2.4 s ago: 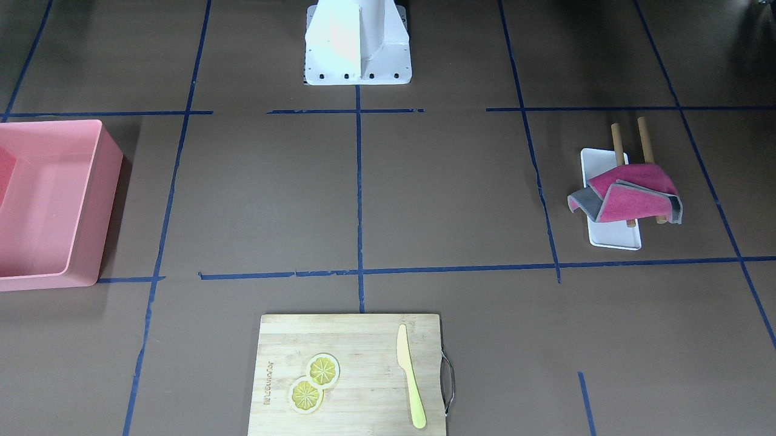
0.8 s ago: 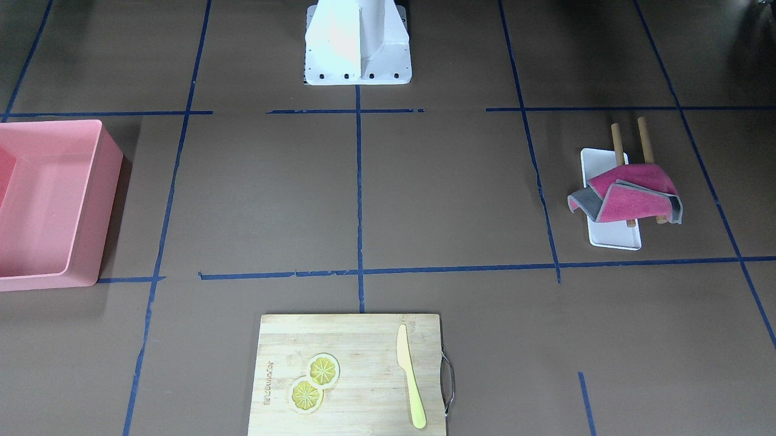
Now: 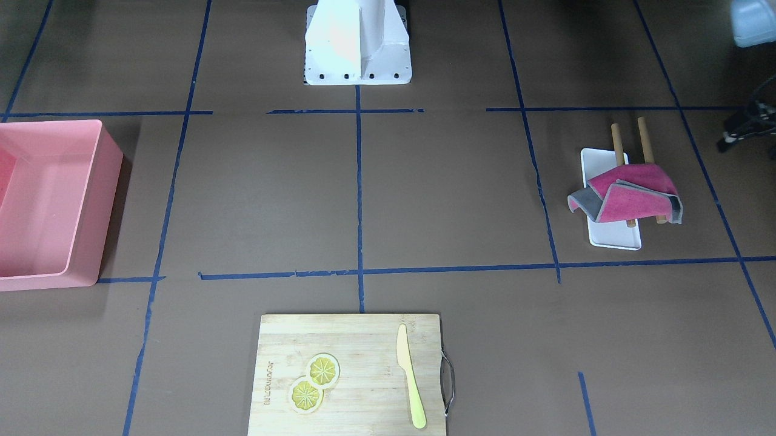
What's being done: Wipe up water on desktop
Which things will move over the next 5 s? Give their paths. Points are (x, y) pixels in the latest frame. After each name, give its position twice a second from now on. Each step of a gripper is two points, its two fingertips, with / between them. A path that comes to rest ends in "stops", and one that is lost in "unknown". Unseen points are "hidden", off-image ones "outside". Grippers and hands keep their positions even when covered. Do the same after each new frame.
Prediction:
pink cloth with grey edge: (628, 195) (628, 195) (627, 195) (626, 196) (626, 196) (629, 200) (514, 192) (413, 189) (361, 199) (310, 208) (300, 204)
robot's left gripper: (730, 159)/(684, 153) (684, 184)/(640, 178) (679, 193)/(639, 188) (665, 196)/(645, 193) (654, 196)/(652, 196) (635, 197)/(633, 197) (521, 188)/(519, 188) (418, 175)/(416, 176) (352, 189)/(350, 189) (312, 194)/(310, 195) (299, 191)/(297, 193)
robot's right gripper: outside outside outside outside outside outside outside (97, 166)/(57, 183) (195, 144)/(157, 168) (282, 145)/(240, 171) (299, 146)/(254, 172)

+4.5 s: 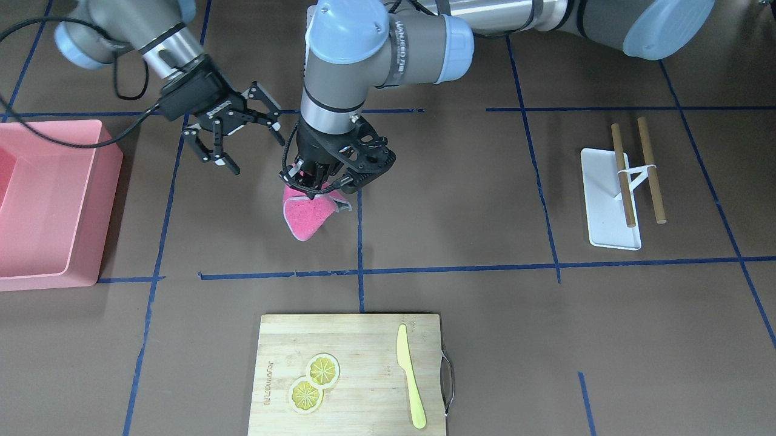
pink cloth with grey edge: (310, 208) (300, 204) (290, 199) (284, 191) (281, 188) (278, 185) (276, 182) (264, 185) (254, 189) (265, 192) (279, 191)
robot's left gripper: (312, 194)/(310, 195) (299, 192)/(298, 193) (292, 183)/(290, 184) (285, 173)/(283, 174) (284, 166)/(282, 167) (284, 165)/(282, 166) (290, 157)/(280, 162) (354, 150)/(318, 164) (417, 160)/(382, 172) (492, 168)/(459, 178) (553, 171)/(520, 181)
robot's right gripper: (280, 145)/(239, 171) (299, 146)/(254, 171) (303, 146)/(259, 170) (305, 146)/(262, 169) (302, 150)/(263, 170) (286, 164)/(269, 173) (272, 171)/(270, 172) (264, 175)/(262, 176) (240, 180)/(238, 181) (241, 177)/(239, 178) (318, 175)/(316, 175)

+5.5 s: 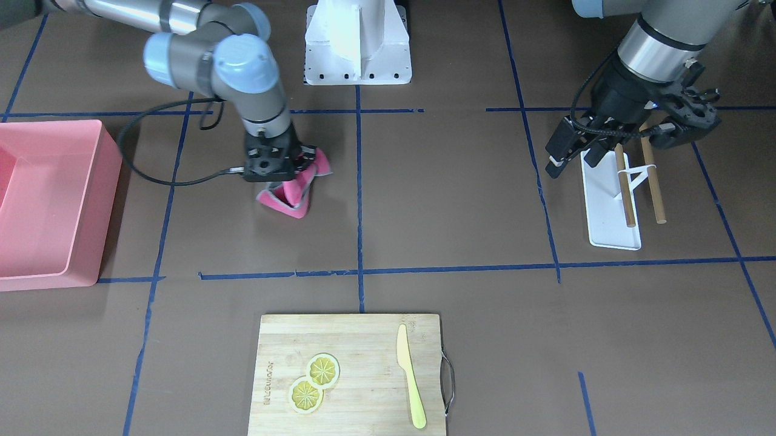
pink cloth with grey edge: (292, 184) (287, 187) (282, 190) (272, 191) (246, 186) (219, 180) (185, 174) (109, 174) (70, 191) (33, 207) (33, 209)
robot's left gripper: (584, 166)/(548, 176) (593, 163)/(557, 173) (599, 164)/(564, 173) (615, 165)/(578, 174) (619, 163)/(582, 172) (624, 161)/(587, 171) (632, 161)/(595, 170) (637, 161)/(600, 170) (636, 160)/(600, 170) (636, 160)/(599, 169) (651, 156)/(611, 162)
robot's right gripper: (296, 176)/(293, 176) (201, 180)/(199, 180) (225, 181)/(223, 182) (317, 177)/(315, 177) (311, 179)/(309, 179) (234, 175)/(232, 176) (164, 171)/(162, 171) (50, 166)/(47, 166) outside (23, 197)/(5, 201) (2, 186)/outside

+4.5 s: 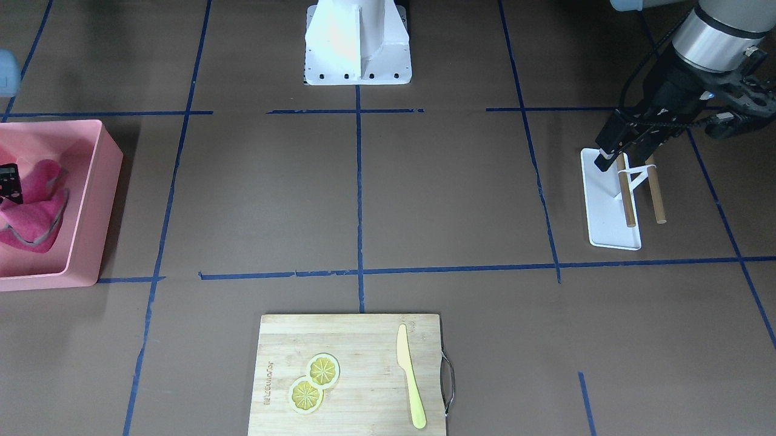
robot's left gripper: (636, 160)/(599, 169) (650, 156)/(610, 163) (716, 154)/(669, 154) outside/(759, 132) outside/(775, 97) outside outside outside outside outside outside
robot's right gripper: (22, 197)/(5, 201) (5, 187)/outside outside outside outside outside outside outside outside outside outside

